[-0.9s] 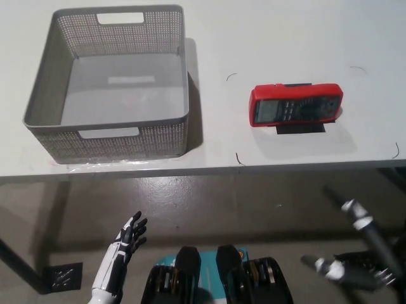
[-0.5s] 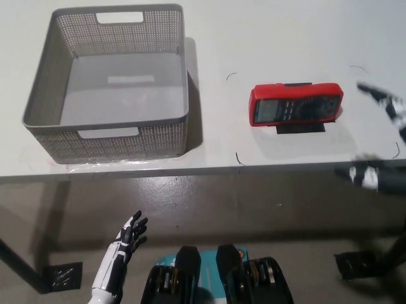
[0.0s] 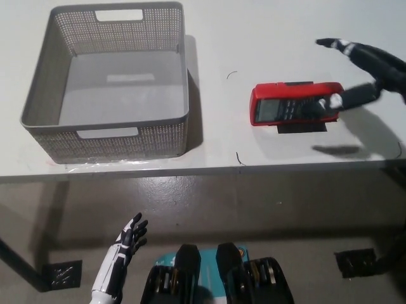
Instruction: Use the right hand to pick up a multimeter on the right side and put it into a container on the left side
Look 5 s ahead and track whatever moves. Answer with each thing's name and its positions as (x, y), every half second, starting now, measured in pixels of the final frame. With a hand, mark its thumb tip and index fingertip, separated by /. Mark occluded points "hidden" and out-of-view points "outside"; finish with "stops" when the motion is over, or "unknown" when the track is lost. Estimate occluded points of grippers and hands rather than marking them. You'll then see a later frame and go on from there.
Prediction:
red multimeter: (297, 104) (297, 104) (297, 104) (297, 104) (297, 103) (295, 99) (300, 91) (318, 82) (309, 68) (230, 36) (169, 19)
left robot hand: (130, 230)/(140, 214) (132, 231)/(142, 215) (132, 231)/(142, 215) (132, 231)/(142, 215) (138, 228)/(149, 211) (142, 226)/(153, 209) (142, 226)/(153, 209) (142, 230)/(153, 213) (142, 232)/(153, 216) (143, 235)/(153, 218) (148, 238)/(157, 221)
right robot hand: (299, 111)/(317, 42) (270, 95)/(281, 53) (262, 100)/(275, 63) (285, 117)/(294, 73) (291, 117)/(296, 80) (292, 113)/(297, 79) (295, 99)/(309, 76) (314, 86)/(333, 77) (310, 63)/(318, 59) (235, 28)/(234, 29) (173, 7)/(177, 9)

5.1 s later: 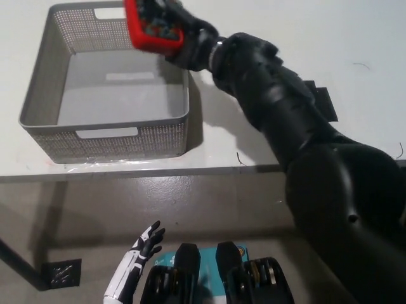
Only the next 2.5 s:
red multimeter: (152, 14) (134, 70) (127, 101) (126, 105) stops
left robot hand: (150, 239)/(159, 222) (159, 245)/(168, 226) (170, 248)/(178, 226) (173, 250)/(182, 229) (172, 255)/(180, 234) (170, 263)/(178, 244)
right robot hand: (157, 1)/(162, 4) (131, 76)/(151, 58) (129, 68)/(153, 35) (149, 22)/(172, 1) (219, 26)/(241, 17) (280, 97)/(304, 65)

